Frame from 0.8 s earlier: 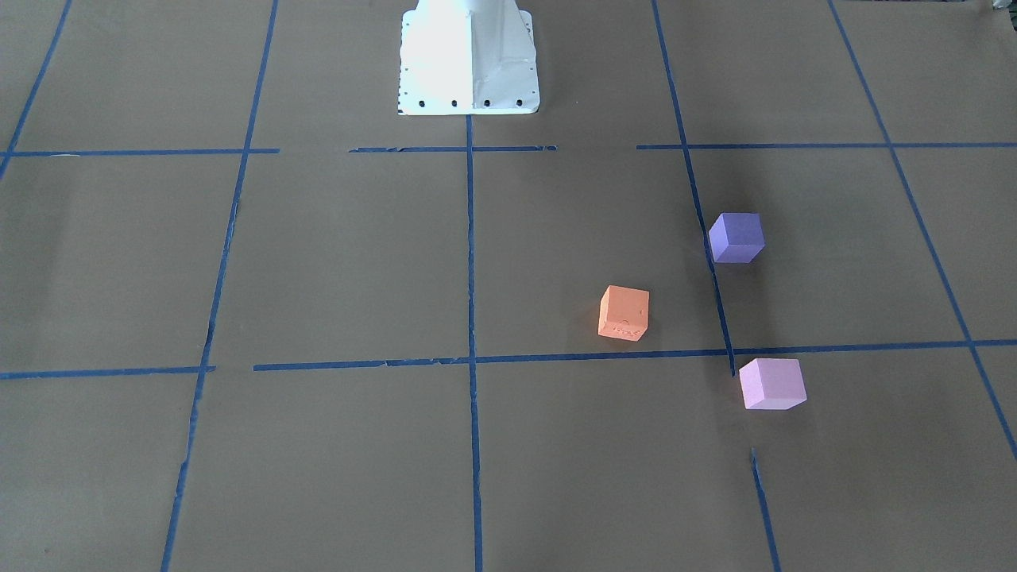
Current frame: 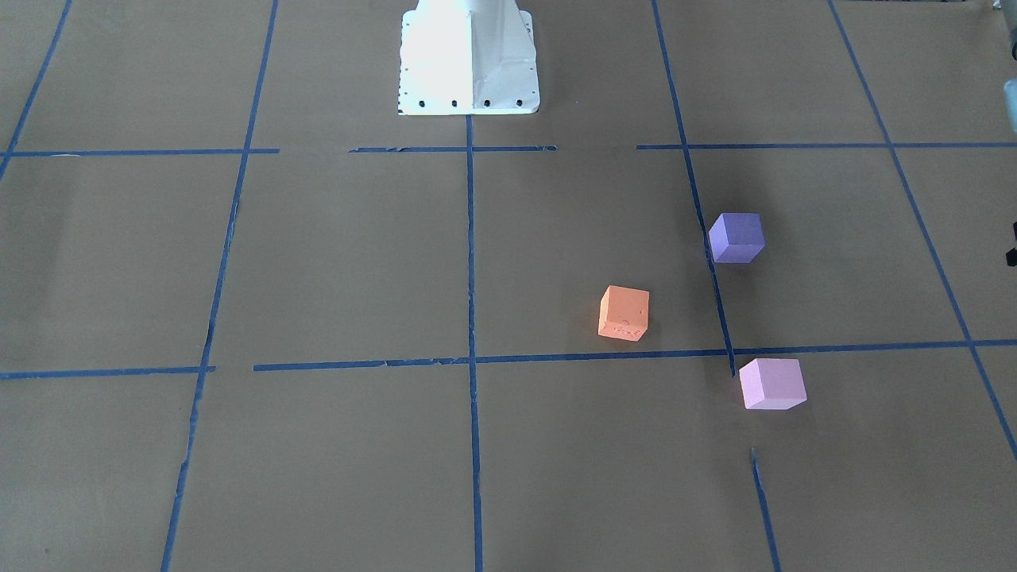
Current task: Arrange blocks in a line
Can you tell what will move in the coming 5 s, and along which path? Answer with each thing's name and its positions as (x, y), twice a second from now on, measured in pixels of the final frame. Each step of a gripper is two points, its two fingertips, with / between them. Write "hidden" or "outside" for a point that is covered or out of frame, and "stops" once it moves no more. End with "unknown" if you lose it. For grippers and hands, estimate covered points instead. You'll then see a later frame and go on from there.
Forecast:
orange block: (625, 313) (625, 313) (625, 313) (625, 313) (625, 313) (625, 313) (626, 313) (673, 311) (725, 308) (743, 308) (749, 308)
robot's left gripper: outside/(1011, 262) (859, 305)/(801, 291) (691, 305)/(634, 294) (661, 307)/(605, 300) (650, 303)/(595, 298) (653, 316)/(599, 311) (648, 318)/(600, 312) (663, 310)/(629, 305) (737, 310)/(702, 309) (762, 310)/(728, 311) (770, 308)/(736, 309)

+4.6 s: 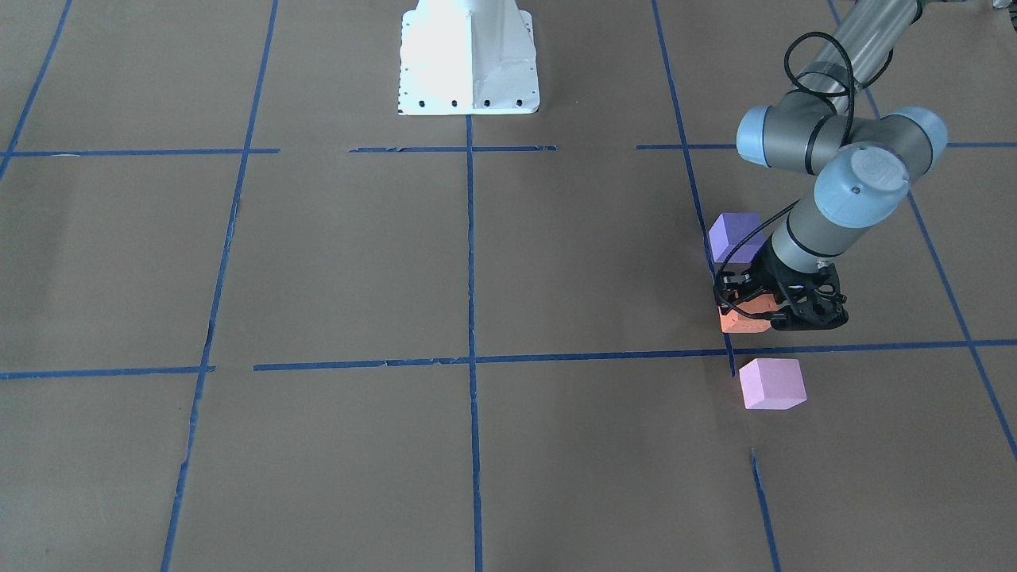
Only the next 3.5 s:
robot's left gripper: (764, 310)/(730, 311) (772, 308)/(737, 309) (792, 308)/(739, 308) (848, 318)/(789, 320) (983, 303)/(916, 301) outside outside outside

